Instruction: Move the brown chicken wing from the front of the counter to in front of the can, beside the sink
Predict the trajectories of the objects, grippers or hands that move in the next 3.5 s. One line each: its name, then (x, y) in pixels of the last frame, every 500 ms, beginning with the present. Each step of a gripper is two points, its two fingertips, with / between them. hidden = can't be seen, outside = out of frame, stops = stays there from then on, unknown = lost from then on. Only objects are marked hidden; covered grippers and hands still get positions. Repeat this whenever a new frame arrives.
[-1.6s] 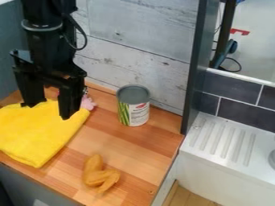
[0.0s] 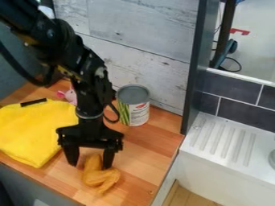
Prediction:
brown chicken wing: (100, 174) (114, 156) (129, 139) (154, 136) (158, 140) stops
black robot gripper: (73, 166)/(107, 168) (90, 151)/(119, 151) (107, 137)/(131, 133) (133, 134)/(154, 130) (136, 141)/(156, 134) (136, 142)/(157, 134) (133, 144)/(160, 132) (115, 117)/(147, 108)

